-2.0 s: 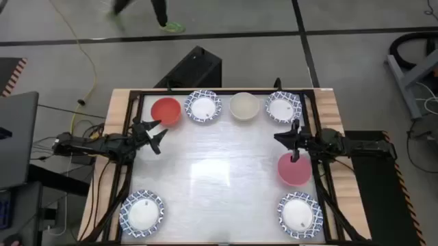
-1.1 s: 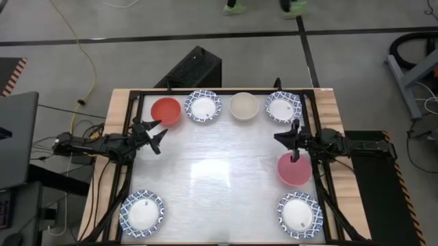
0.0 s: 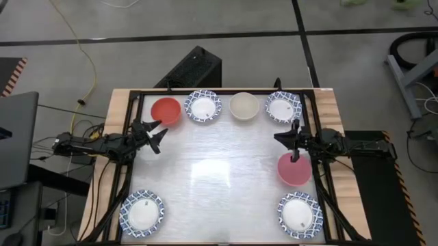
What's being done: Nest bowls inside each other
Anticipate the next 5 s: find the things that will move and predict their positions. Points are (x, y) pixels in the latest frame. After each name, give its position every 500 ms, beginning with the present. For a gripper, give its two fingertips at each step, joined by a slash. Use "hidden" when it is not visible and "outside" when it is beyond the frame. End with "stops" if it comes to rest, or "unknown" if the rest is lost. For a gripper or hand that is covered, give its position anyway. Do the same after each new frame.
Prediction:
robot's left gripper: (162, 122)/(167, 129) (164, 125)/(167, 130) (167, 129)/(167, 130) (169, 133)/(167, 132) (160, 122)/(155, 125) (176, 146)/(177, 151) (157, 180)/(158, 189) (157, 188)/(155, 199) (157, 190)/(156, 200) (154, 190)/(152, 200) (153, 192)/(152, 197)
robot's right gripper: (273, 138)/(273, 136) (273, 138)/(273, 136) (273, 138)/(273, 136) (274, 134)/(274, 133) (280, 125)/(279, 124) (300, 112)/(299, 111) (294, 117)/(294, 115) (288, 120)/(287, 118) (283, 122)/(283, 120) stops

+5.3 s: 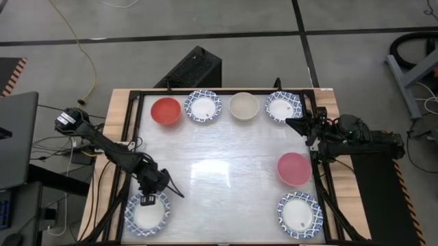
blue patterned paper plate: (147, 213) (189, 188) (211, 162) (215, 150) (217, 148) (218, 144) (208, 123) (198, 103) (202, 98) stops
robot's left gripper: (156, 194)/(156, 194) (183, 175)/(183, 175) (197, 150)/(197, 150) (198, 141)/(198, 141) (200, 139)/(200, 139) (201, 137)/(202, 138) (180, 120)/(185, 123) (173, 116)/(179, 120) stops
robot's right gripper: (283, 122)/(283, 120) (271, 119)/(271, 118) (250, 127)/(251, 125) (236, 140)/(239, 134) (228, 144)/(233, 137) (231, 139)/(231, 138) (227, 117)/(227, 117) (211, 99)/(211, 99) (216, 93)/(216, 93) (215, 91)/(215, 91) (210, 98)/(210, 98)

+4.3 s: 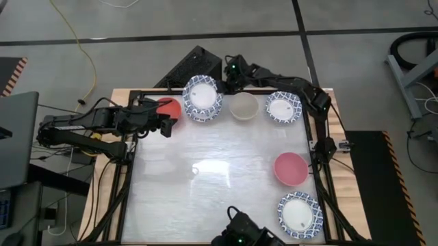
blue patterned paper plate: (203, 95) (203, 98) (203, 101) (202, 103) (202, 105) stops
robot's left gripper: (172, 116)/(178, 119) (172, 117)/(178, 120) (172, 117)/(178, 120) (172, 117)/(178, 120) (172, 117)/(178, 120) (172, 117)/(178, 120) (172, 117)/(178, 121) (172, 117)/(178, 121) (173, 118)/(178, 122) (174, 126)/(179, 131) (174, 127)/(179, 132)
robot's right gripper: (216, 91)/(216, 91) (209, 98)/(209, 98) (214, 97)/(215, 97) (215, 97)/(216, 97) (211, 98)/(214, 96) (212, 94)/(217, 92) (232, 92)/(235, 87) (265, 132)/(264, 124) (276, 183)/(270, 174) (277, 196)/(270, 188) (285, 211)/(277, 206)

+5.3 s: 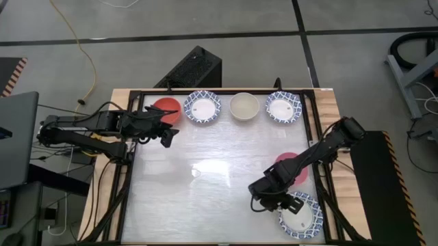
blue patterned paper plate: (300, 215) (300, 215) (300, 216) (302, 218) (299, 220) (289, 223) (274, 219) (257, 210) (238, 190) (220, 166) (208, 141)
robot's right gripper: (282, 210)/(274, 205) (282, 209)/(274, 204) (284, 209)/(277, 204) (285, 209)/(283, 207) (284, 208)/(284, 208) (277, 212)/(277, 211) (265, 205)/(265, 205) (253, 193)/(252, 192) (238, 174)/(238, 174) (226, 154)/(226, 154) (219, 131)/(219, 131)

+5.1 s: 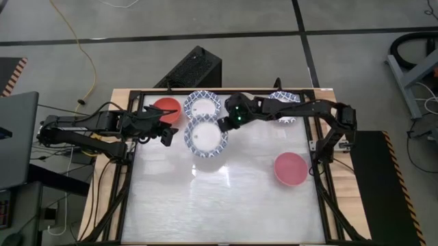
blue patterned paper plate: (206, 135) (204, 117) (206, 109) (209, 100) (205, 95) (201, 98) stops
robot's right gripper: (218, 127)/(219, 127) (219, 113)/(219, 113) (221, 106)/(222, 106) (224, 98)/(224, 98) (216, 94)/(216, 94) (213, 99)/(213, 99) (213, 97)/(213, 97) (214, 95)/(215, 95) stops

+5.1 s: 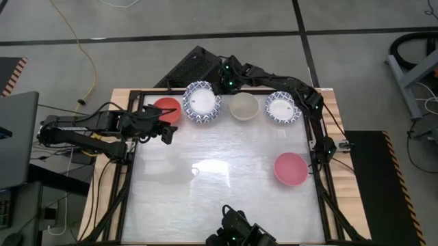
robot's right gripper: (214, 92)/(214, 92) (210, 95)/(210, 95) (212, 94)/(212, 94) (211, 98)/(212, 98) (209, 99)/(211, 98) (208, 100)/(213, 98) (207, 99)/(212, 96) (210, 94)/(215, 91) (228, 78)/(233, 74) (256, 61)/(262, 56) (279, 65)/(287, 62)

